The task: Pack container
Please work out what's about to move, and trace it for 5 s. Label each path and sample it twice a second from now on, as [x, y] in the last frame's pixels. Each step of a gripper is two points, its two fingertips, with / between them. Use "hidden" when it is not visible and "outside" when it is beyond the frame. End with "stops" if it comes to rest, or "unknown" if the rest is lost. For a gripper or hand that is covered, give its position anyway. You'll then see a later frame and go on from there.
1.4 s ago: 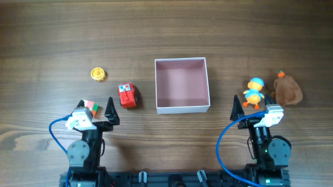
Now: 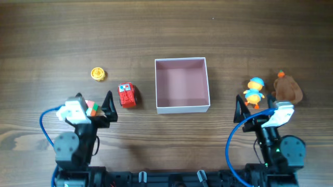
red toy truck: [127, 95] [127, 95] [127, 95] [127, 95] [127, 95] [125, 96] [134, 73] [172, 71] [166, 78] [162, 76] [162, 79]
robot's left gripper: [81, 93]/[109, 91] [84, 78]/[112, 73] [108, 85]/[134, 82] [112, 98]/[135, 92] [116, 98]/[131, 93] [119, 97]/[128, 94] [123, 80]/[132, 78] [172, 72]/[183, 73] [157, 74]/[167, 73] [154, 74]/[170, 73] [165, 72]/[182, 74]
robot's right gripper: [239, 96]/[267, 94] [241, 92]/[270, 93] [243, 93]/[273, 96] [243, 93]/[273, 96] [243, 94]/[273, 97] [243, 94]/[273, 97] [243, 94]/[273, 97] [247, 92]/[278, 96] stops

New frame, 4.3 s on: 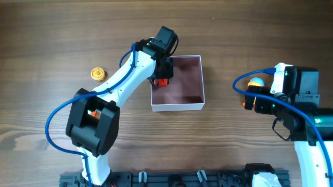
robot's left gripper: [157, 74]/[167, 73] [155, 74]/[171, 73] [170, 85]/[186, 89] [165, 76]/[181, 79] [165, 74]/[184, 77] [166, 74]/[185, 79] [166, 72]/[187, 81] [120, 66]/[150, 67] [71, 116]/[84, 91] [82, 120]/[92, 97] [85, 118]/[92, 101]

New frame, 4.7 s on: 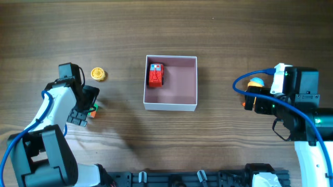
robot's left gripper: [84, 121]/[94, 99] [86, 117]/[92, 103] [87, 116]/[91, 105] [91, 102]/[98, 92] [165, 70]/[178, 68] [167, 75]/[178, 77] [168, 69]/[182, 71] [190, 77]/[190, 77] [185, 75]/[187, 76] [176, 70]/[180, 70] [151, 58]/[173, 61]

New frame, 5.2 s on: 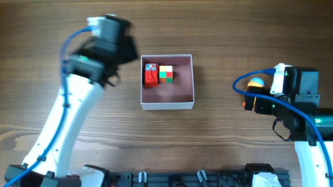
small round yellow toy: hidden [98, 74] [98, 74] [98, 74] [97, 75] [97, 75] [97, 80] hidden hidden [179, 73] [179, 73]
robot's left gripper: [104, 53]/[131, 46] [86, 77]/[106, 63] [92, 82]/[111, 69] [93, 81]/[112, 69] [93, 81]/[107, 71] [94, 79]/[102, 74] [95, 83]/[103, 78] [140, 58]/[152, 56] [173, 69]/[184, 69] [174, 69]/[189, 69] [171, 71]/[187, 72]
robot's right gripper: [247, 94]/[278, 98] [247, 94]/[278, 99] [248, 94]/[278, 99] [247, 95]/[278, 100] [247, 95]/[278, 100] [247, 95]/[278, 100] [247, 95]/[278, 100] [265, 90]/[297, 101] [266, 93]/[298, 105] stops

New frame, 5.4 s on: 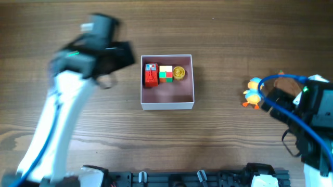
toy duck with blue cap: [254, 93] [254, 93] [254, 93] [255, 93] [255, 93] [237, 76] [198, 60] [182, 70] [183, 74] stops
robot's left gripper: [104, 64]/[130, 55] [68, 77]/[92, 60] [80, 90]/[103, 76] stops
robot's right gripper: [271, 93]/[302, 109] [270, 82]/[296, 97] [252, 82]/[277, 91] [244, 95]/[266, 102] [252, 98]/[256, 100] [247, 83]/[248, 83] [183, 69]/[183, 69] [181, 75]/[186, 75] [176, 74]/[190, 75] [236, 46]/[266, 57] [293, 69]/[323, 79]

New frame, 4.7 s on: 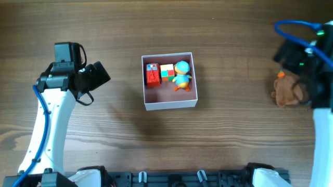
brown plush capybara: [287, 90] [287, 90] [286, 91] [287, 89] [283, 71] [234, 70] [171, 84] [169, 87] [168, 90] stops
robot's left gripper: [83, 88]/[105, 75] [83, 90]/[105, 76] [83, 89]/[105, 76] [83, 89]/[105, 76] [83, 88]/[105, 75] [83, 88]/[105, 75] [83, 88]/[105, 75] [83, 89]/[105, 76] [83, 89]/[105, 76] [95, 83]/[120, 74] [92, 85]/[119, 78]
robot's right gripper: [286, 49]/[318, 64] [287, 75]/[316, 82] [272, 89]/[296, 95] [277, 90]/[290, 94] [287, 72]/[298, 76] [203, 63]/[214, 57] [166, 87]/[170, 77] [166, 96]/[172, 81] [169, 92]/[176, 74] [232, 42]/[266, 36] [261, 54]/[291, 60]

